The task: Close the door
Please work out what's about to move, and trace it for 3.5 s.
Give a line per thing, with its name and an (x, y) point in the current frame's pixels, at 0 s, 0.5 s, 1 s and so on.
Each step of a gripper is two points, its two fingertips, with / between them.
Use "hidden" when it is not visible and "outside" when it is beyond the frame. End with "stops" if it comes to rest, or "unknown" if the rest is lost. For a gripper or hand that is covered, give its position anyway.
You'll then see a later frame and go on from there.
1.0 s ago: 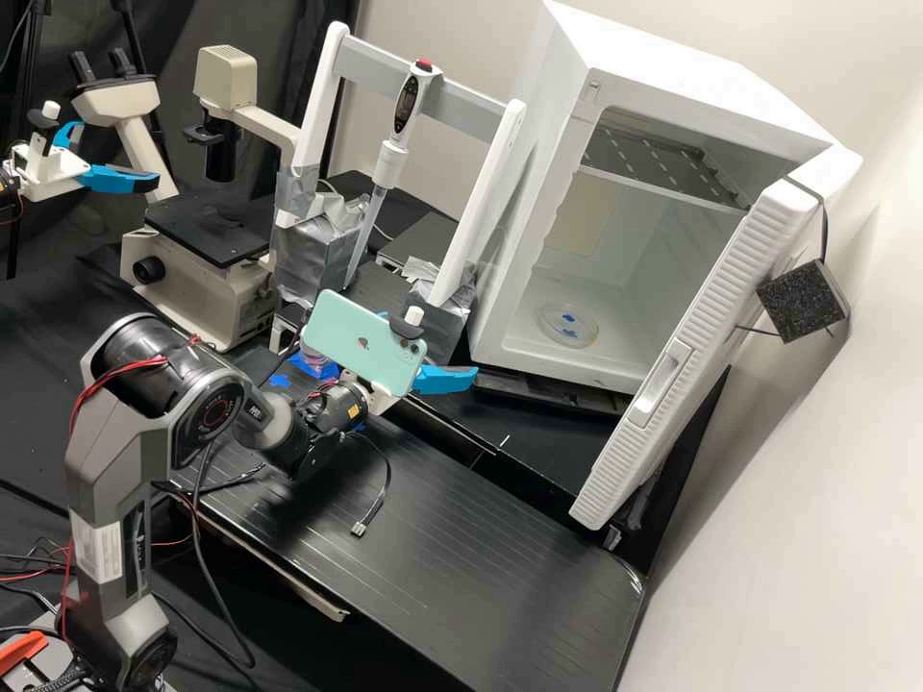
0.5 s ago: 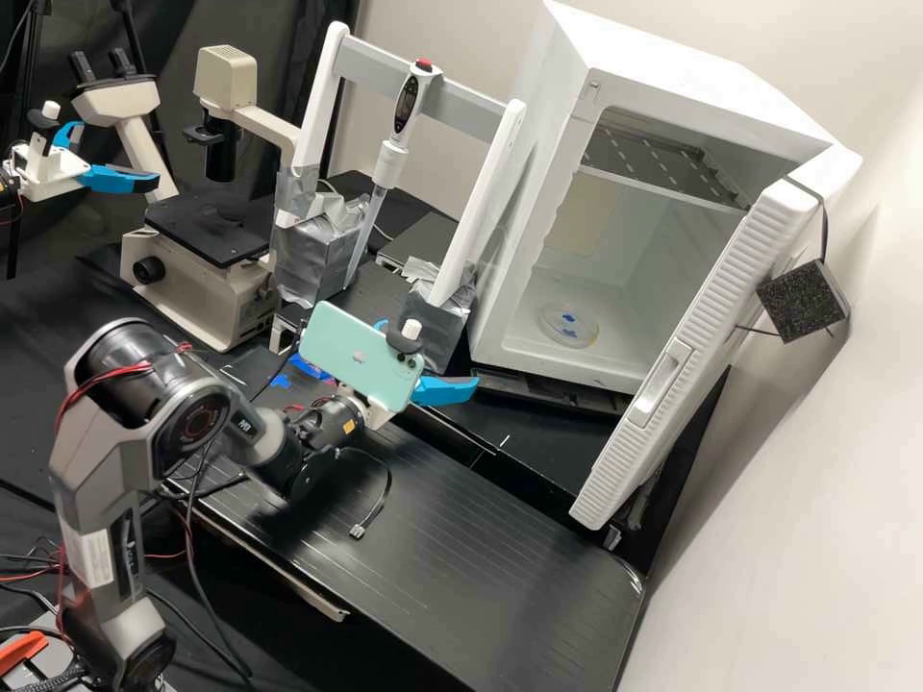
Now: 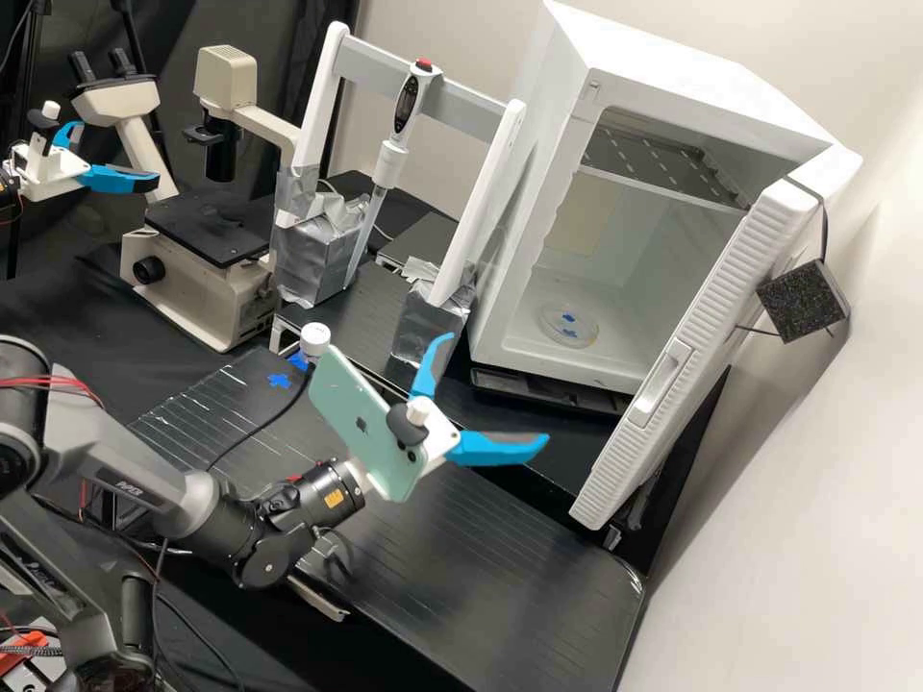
white incubator door: (712, 343) (712, 343) (709, 338) (706, 333) (699, 321) (675, 285) (663, 262) (656, 251)
right gripper: (549, 437)/(454, 334) (646, 533)/(565, 405) (639, 508)/(556, 389) (632, 482)/(546, 372) (614, 449)/(524, 349) (554, 385)/(454, 301) (526, 339)/(419, 269) (510, 322)/(400, 257)

